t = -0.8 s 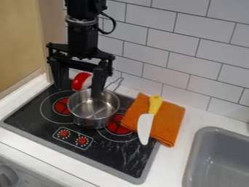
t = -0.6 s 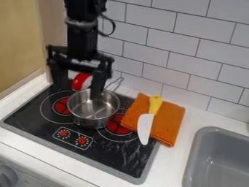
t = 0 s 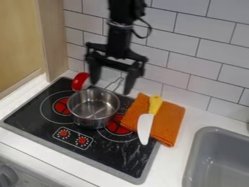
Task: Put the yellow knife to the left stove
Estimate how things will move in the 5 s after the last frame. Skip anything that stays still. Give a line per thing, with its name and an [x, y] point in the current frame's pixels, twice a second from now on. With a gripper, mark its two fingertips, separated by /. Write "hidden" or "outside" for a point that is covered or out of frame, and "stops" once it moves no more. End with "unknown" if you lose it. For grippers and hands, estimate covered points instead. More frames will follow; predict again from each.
yellow-handled toy knife: [149, 120] [149, 120] [149, 120] [149, 120] [148, 119] [148, 117] [148, 114] [125, 105] [101, 95] [74, 95] [63, 101]
black robot gripper: [94, 85]/[126, 95] [118, 92]/[149, 101] [136, 99]/[166, 107] [140, 102]/[169, 110] [142, 103]/[169, 111] [144, 103]/[165, 110] [147, 102]/[162, 108] [124, 92]/[141, 97] [102, 81]/[119, 87] [69, 82]/[88, 83] [53, 91]/[69, 88]

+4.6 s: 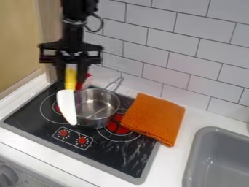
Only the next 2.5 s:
yellow-handled toy knife: [68, 97] [62, 102] [56, 106] stops
black robot gripper: [61, 84]/[81, 84] [50, 93]/[66, 89] [40, 103]/[51, 95] [36, 106]/[46, 95] [33, 109]/[57, 90] [22, 84]/[51, 80]

